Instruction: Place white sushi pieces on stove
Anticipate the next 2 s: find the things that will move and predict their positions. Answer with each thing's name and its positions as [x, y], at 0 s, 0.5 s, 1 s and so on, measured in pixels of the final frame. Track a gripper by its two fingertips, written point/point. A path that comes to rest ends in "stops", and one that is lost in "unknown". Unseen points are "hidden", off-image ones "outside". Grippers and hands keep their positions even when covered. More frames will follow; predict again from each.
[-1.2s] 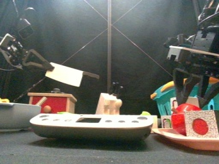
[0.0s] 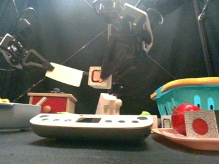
white sushi roll block: [100, 78] [99, 94] [97, 102] [94, 100] [97, 104]
right gripper: [102, 79]/[110, 81] [102, 96]/[110, 98] [101, 105]/[108, 107] [98, 104]/[106, 104] [99, 105]/[111, 108]

